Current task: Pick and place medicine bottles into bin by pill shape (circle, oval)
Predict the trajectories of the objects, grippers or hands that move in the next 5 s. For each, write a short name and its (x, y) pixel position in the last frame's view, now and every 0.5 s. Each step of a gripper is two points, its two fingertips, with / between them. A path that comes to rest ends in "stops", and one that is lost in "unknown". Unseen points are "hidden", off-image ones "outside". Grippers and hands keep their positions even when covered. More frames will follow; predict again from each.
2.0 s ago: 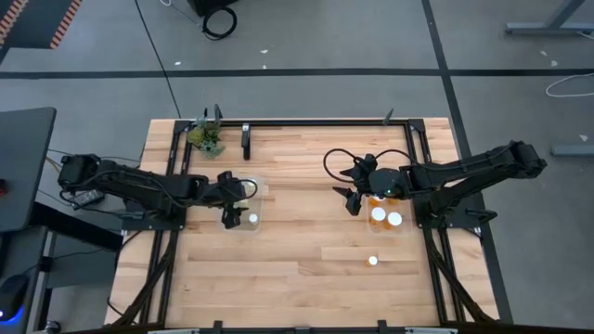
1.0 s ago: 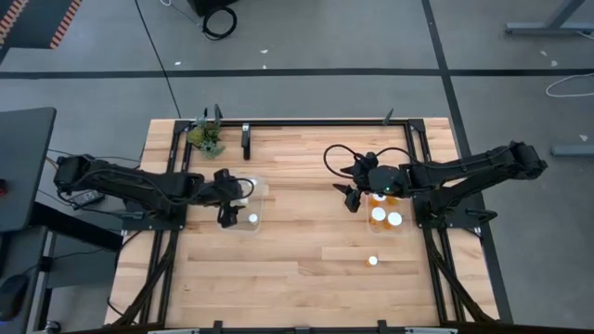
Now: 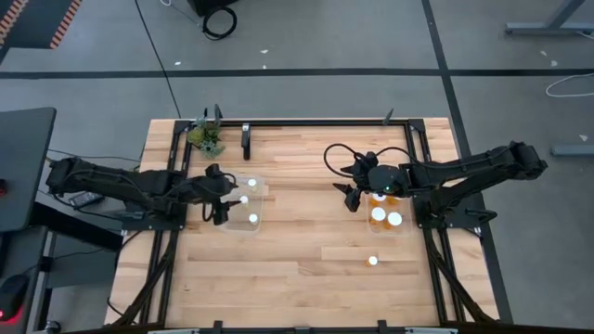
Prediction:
robot's left gripper: (238, 188)/(241, 202) (246, 188)/(247, 203) (248, 194)/(248, 209) (248, 194)/(248, 209) (248, 195)/(247, 208) stops
robot's right gripper: (333, 184)/(341, 170) (337, 191)/(343, 178) (350, 203)/(355, 188) (357, 212)/(363, 198) (356, 244)/(358, 227) (368, 264)/(370, 247) (379, 270)/(382, 254) (374, 269)/(376, 254) (371, 262)/(372, 253) (362, 255)/(363, 249) (340, 237)/(341, 230)

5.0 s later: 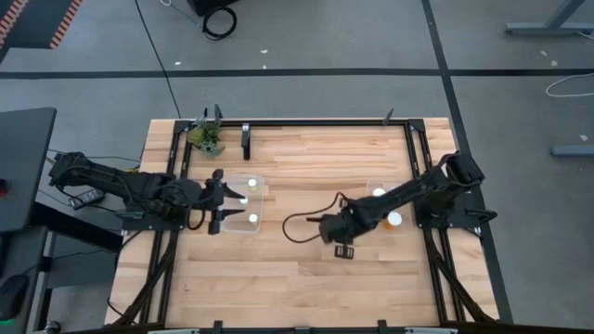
robot's left gripper: (245, 198)/(244, 210) (243, 203)/(242, 214) (244, 200)/(243, 211) (244, 200)/(243, 211) (244, 200)/(243, 211) (240, 201)/(239, 212) (237, 182)/(240, 192) (237, 182)/(240, 192) (243, 191)/(246, 201) (252, 199)/(254, 209) (261, 199)/(263, 209)
robot's right gripper: (340, 237)/(341, 230) (317, 218)/(317, 211) (306, 206)/(306, 200) (291, 198)/(291, 191) (281, 209)/(281, 203) (289, 221)/(289, 214) (295, 222)/(295, 216) (295, 224)/(294, 215) (293, 223)/(292, 210) (295, 218)/(294, 203) (312, 207)/(313, 191)

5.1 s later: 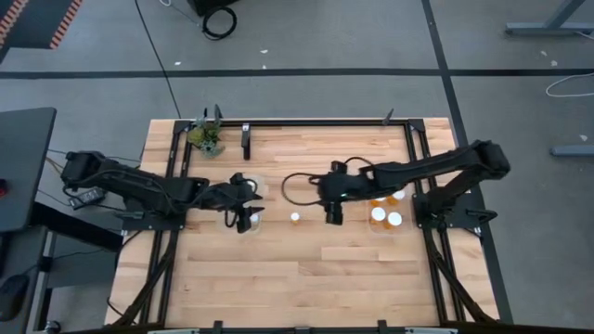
small orange medicine bottle with white cap: (295, 219) (295, 219) (295, 219) (295, 219) (295, 219) (295, 219) (295, 219) (295, 218) (292, 214) (281, 204) (267, 199)
robot's left gripper: (262, 199)/(264, 209) (274, 201)/(275, 211) (281, 203)/(282, 212) (282, 203)/(283, 213) (288, 203)/(289, 212) (294, 207)/(295, 222) (298, 211)/(297, 225) (298, 213)/(298, 222) (298, 211)/(298, 219) (286, 200)/(287, 208) (272, 196)/(274, 203)
robot's right gripper: (316, 204)/(318, 188) (339, 196)/(341, 181) (353, 190)/(356, 175) (360, 185)/(363, 170) stops

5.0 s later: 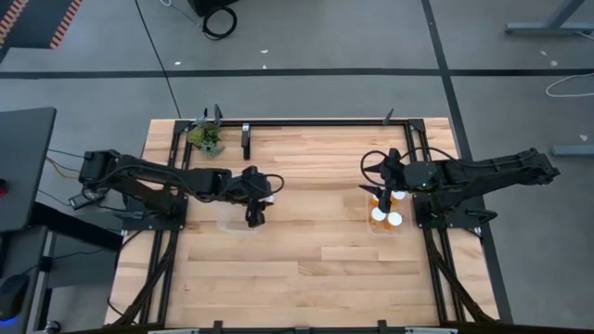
small orange medicine bottle with white cap: (267, 199) (255, 194) stops
robot's left gripper: (272, 196)/(274, 203) (260, 188)/(262, 195) (256, 190)/(258, 197) (256, 190)/(259, 197) (255, 192)/(258, 199) (254, 191)/(258, 200) (256, 186)/(260, 198) (251, 184)/(253, 195) (252, 200)/(252, 210) (251, 207)/(251, 214) (241, 198)/(241, 203)
robot's right gripper: (359, 186)/(363, 171) (359, 186)/(363, 171) (357, 186)/(361, 171) (357, 186)/(361, 171) (357, 186)/(361, 171) (357, 186)/(361, 171) (357, 186)/(361, 171) (356, 193)/(357, 178) (350, 206)/(349, 194) (357, 211)/(354, 201) (363, 199)/(362, 193)

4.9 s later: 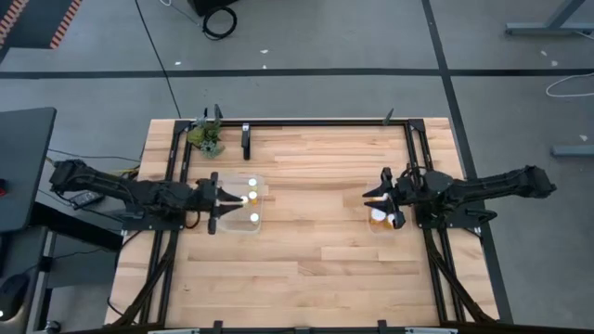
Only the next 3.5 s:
robot's left gripper: (243, 201)/(242, 206) (236, 193)/(236, 193) stops
robot's right gripper: (363, 204)/(361, 197) (366, 182)/(366, 179) stops

